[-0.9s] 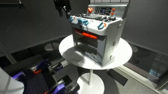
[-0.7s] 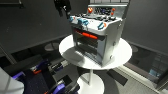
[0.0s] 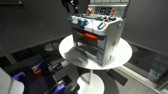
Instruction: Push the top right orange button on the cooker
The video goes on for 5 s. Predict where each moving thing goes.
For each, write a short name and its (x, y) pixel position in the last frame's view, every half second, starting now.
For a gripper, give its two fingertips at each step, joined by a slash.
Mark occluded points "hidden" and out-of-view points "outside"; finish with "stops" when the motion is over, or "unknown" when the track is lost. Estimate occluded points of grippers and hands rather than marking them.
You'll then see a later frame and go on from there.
black robot gripper: (69, 13)/(77, 14) (82, 9)/(91, 9) (94, 8)/(104, 7) (105, 9)/(115, 8) (109, 12)/(120, 10) (111, 12)/(121, 10) (111, 12)/(121, 10) (111, 12)/(120, 10) (111, 10)/(120, 8) (112, 10)/(121, 7) (112, 9)/(122, 7)

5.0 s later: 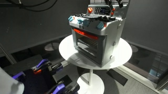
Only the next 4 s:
black robot gripper: (112, 9)/(122, 7) (112, 10)/(122, 7) (113, 10)/(122, 8) (113, 10)/(122, 8) (110, 11)/(118, 9) (101, 10)/(109, 10) (90, 11)/(97, 11) (78, 11)/(84, 12) (72, 11)/(78, 12)

